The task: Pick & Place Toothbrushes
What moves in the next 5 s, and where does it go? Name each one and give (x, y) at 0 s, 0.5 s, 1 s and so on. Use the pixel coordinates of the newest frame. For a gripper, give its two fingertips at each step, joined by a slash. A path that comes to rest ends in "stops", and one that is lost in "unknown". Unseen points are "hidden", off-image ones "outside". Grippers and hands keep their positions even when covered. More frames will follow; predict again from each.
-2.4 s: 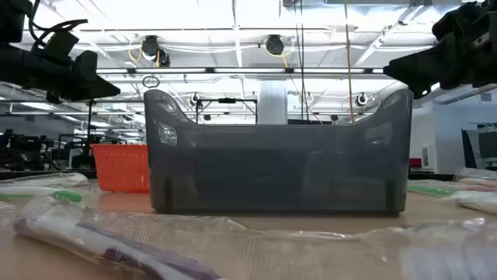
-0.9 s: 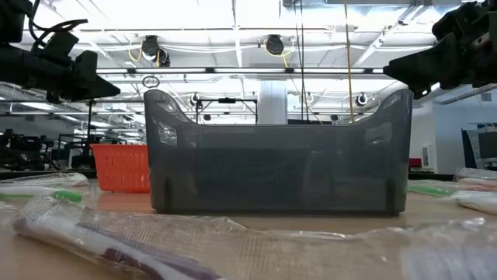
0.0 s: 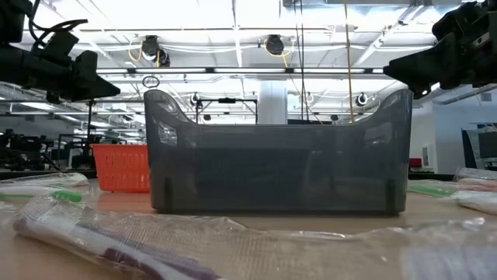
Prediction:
pink wrapped toothbrush: (467, 183) (467, 183) (467, 183) (467, 183) (467, 183) (467, 183) (467, 183) (467, 183) (467, 181) (439, 154) (393, 110)
robot's left gripper: (118, 91)/(122, 90) (118, 91)/(121, 90) (118, 89)/(121, 87) (118, 86)/(121, 82) (124, 84)/(126, 79) stops
robot's right gripper: (390, 95)/(385, 98) (390, 94)/(385, 98) (391, 80)/(385, 86) (406, 142)/(402, 144) (414, 166)/(408, 165) (424, 170)/(414, 169) (429, 186)/(418, 183) (432, 200)/(421, 195) (427, 199)/(424, 197) (408, 178)/(408, 177) (365, 114)/(365, 114)

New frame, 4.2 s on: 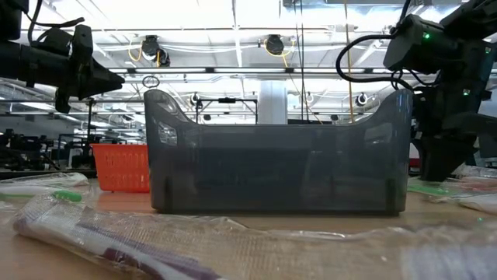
pink wrapped toothbrush: (466, 180) (421, 137) (375, 93) (341, 67) (311, 69) (280, 68) (247, 59) (236, 44) (236, 38) (237, 35) (237, 34)
robot's left gripper: (124, 84)/(126, 80) (124, 84)/(126, 80) (124, 84)/(126, 80) (124, 84)/(126, 79) (124, 84)/(126, 79) (124, 83)/(126, 78) (131, 64)/(131, 58) (152, 40)/(150, 33) (208, 29)/(209, 24) (227, 28)/(228, 21) (227, 28)/(229, 10)
robot's right gripper: (423, 196)/(422, 196) (388, 153)/(388, 153) (349, 85)/(349, 85) (317, 49)/(317, 49) (291, 49)/(291, 49) (265, 58)/(265, 58) (233, 43)/(233, 44) (220, 19)/(220, 20) (217, 7)/(218, 8) (219, 1)/(219, 3) outside

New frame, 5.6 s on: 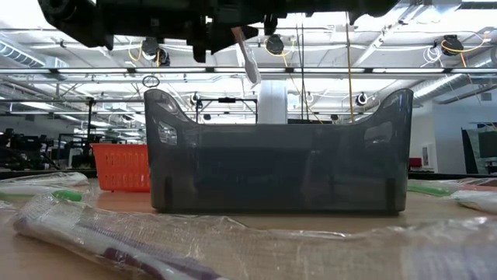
pink wrapped toothbrush: (238, 35) (236, 35) (211, 39) (172, 58) (156, 105) (158, 119) hidden hidden hidden hidden hidden
robot's left gripper: (258, 29)/(263, 16) (259, 22)/(259, 22) (231, 31)/(231, 31) (194, 74)/(195, 74) (175, 117)/(175, 117) (173, 134)/(175, 133) (174, 141)/(180, 138) (175, 136)/(187, 129) (153, 118)/(162, 118) (146, 145)/(153, 148) (146, 171)/(152, 173)
robot's right gripper: (219, 3)/(219, 5) (219, 4)/(219, 6) (220, 16)/(222, 24) (230, 48)/(230, 55) (241, 61)/(239, 67) (250, 74)/(247, 80) (252, 76)/(249, 82) (261, 94)/(257, 99) (260, 92)/(256, 97) (257, 88)/(253, 93) (253, 83)/(250, 89)

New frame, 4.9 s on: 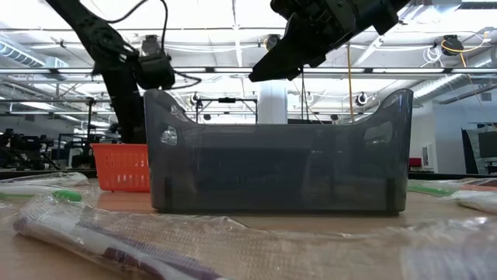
blue wrapped toothbrush: hidden hidden hidden (185, 78) (186, 54) (189, 21) (208, 24) (212, 28) (216, 31) (226, 53) (238, 69)
robot's left gripper: (148, 164)/(154, 166) (147, 180)/(151, 182) (153, 162)/(153, 162) (179, 104)/(179, 104) (200, 41)/(200, 40) (204, 14)/(204, 13) (224, 21)/(224, 20) (223, 28)/(224, 25) (215, 17)/(215, 14) (195, 12)/(194, 8) (194, 11)/(194, 8)
robot's right gripper: (253, 83)/(250, 89) (253, 83)/(250, 89) (253, 83)/(250, 88) (250, 79)/(248, 85) (230, 51)/(232, 60) (222, 14)/(224, 26) (222, 6)/(223, 17) (222, 15)/(223, 15) (223, 19)/(223, 20) (229, 43)/(229, 44) (240, 64)/(241, 65)

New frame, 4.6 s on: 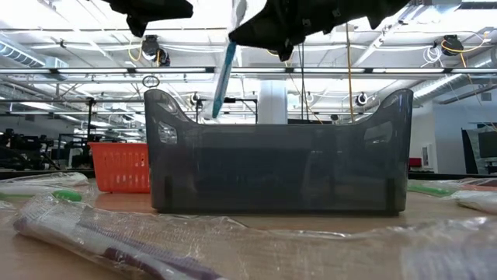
blue wrapped toothbrush: (228, 58) (241, 73) (254, 85) (268, 93) (282, 102) hidden hidden hidden hidden hidden hidden
robot's right gripper: (231, 50)/(231, 50) (245, 69)/(245, 70) (253, 81)/(253, 82) (244, 96)/(245, 99) (245, 88)/(249, 97) (263, 96)/(268, 100) (302, 95)/(303, 100) (366, 136)/(371, 142) (376, 176)/(386, 183) (370, 181)/(381, 191) (365, 184)/(378, 192)

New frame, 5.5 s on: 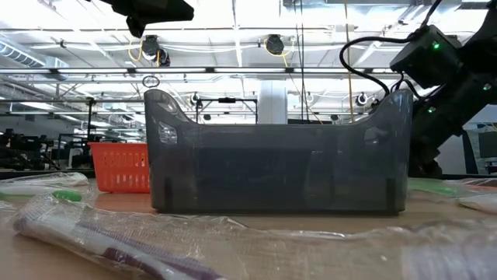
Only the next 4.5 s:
green wrapped toothbrush: (412, 185) (391, 175) (354, 141) hidden hidden hidden hidden hidden hidden hidden
red plastic basket: (134, 168) (134, 168) (134, 168) (134, 168) (134, 168) (134, 168) (134, 168) (134, 168) (122, 168) (101, 167)
robot's left gripper: (194, 15)/(194, 12) (194, 14)/(194, 11) (198, 7)/(198, 4) (217, 14)/(218, 11) stops
robot's right gripper: (365, 192)/(368, 194) (355, 174)/(355, 174) (352, 126)/(352, 126) (361, 124)/(361, 124) (363, 152)/(365, 162) (360, 162)/(363, 172) (362, 176)/(366, 183) (359, 190)/(364, 196) (367, 205)/(368, 205) (362, 187)/(363, 187)

